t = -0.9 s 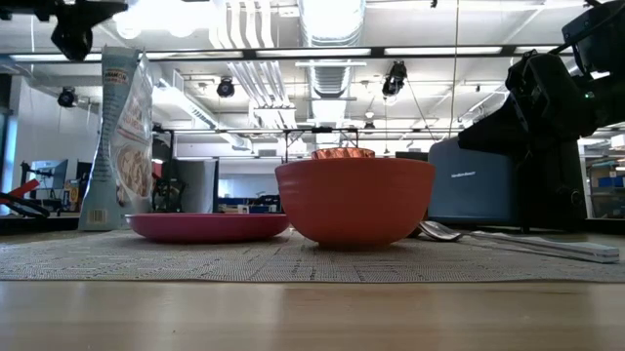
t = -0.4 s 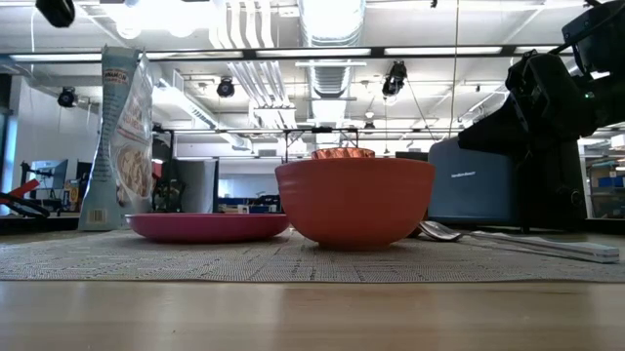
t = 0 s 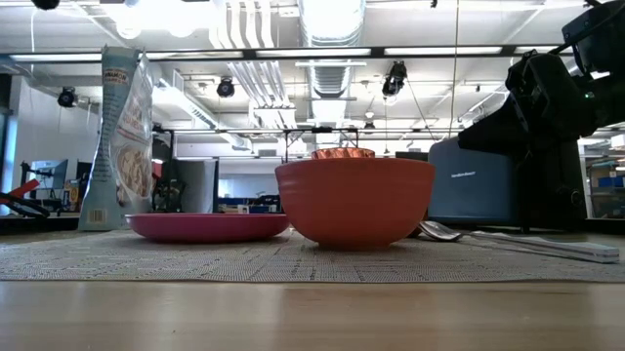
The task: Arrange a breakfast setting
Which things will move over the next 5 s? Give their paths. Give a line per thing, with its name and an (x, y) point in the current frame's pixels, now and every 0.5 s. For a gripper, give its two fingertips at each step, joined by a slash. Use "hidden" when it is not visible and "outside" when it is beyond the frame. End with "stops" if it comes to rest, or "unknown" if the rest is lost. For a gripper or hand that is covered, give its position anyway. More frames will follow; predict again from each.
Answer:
robot's left gripper: outside outside outside outside outside outside outside outside (136, 86)/(130, 74) (136, 125)/(130, 116) (136, 123)/(130, 114)

